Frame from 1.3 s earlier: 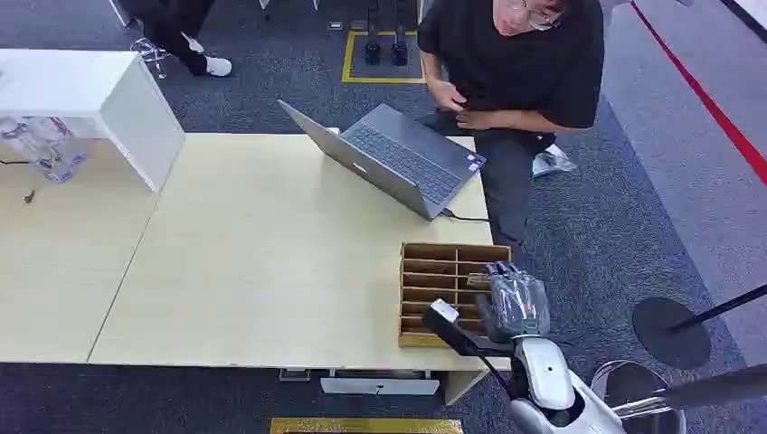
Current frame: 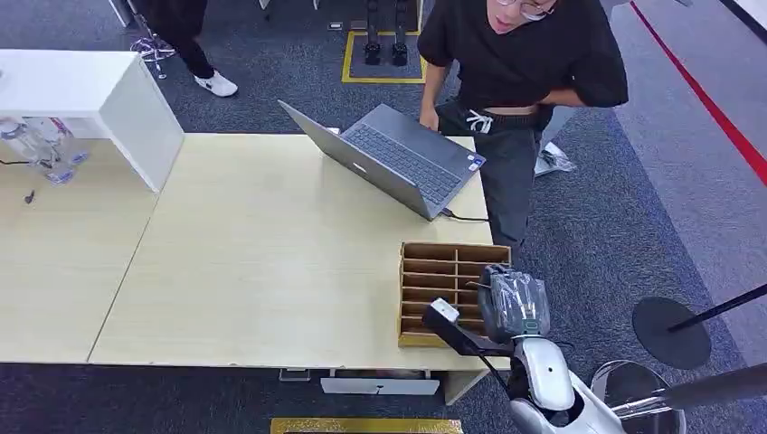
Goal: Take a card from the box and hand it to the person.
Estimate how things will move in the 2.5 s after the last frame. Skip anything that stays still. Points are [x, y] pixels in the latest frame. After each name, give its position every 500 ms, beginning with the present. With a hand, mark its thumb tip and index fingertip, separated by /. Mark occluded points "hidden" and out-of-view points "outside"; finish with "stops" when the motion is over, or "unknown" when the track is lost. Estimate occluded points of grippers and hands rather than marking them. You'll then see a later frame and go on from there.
small card: [479, 285] [492, 261] [504, 237] [517, 220] [531, 207] [542, 197]
robot hand: [483, 290]/[487, 279] [495, 267]/[498, 255] [507, 244]/[509, 231] [520, 227]/[523, 214] [533, 214]/[539, 202] [544, 204]/[552, 192]

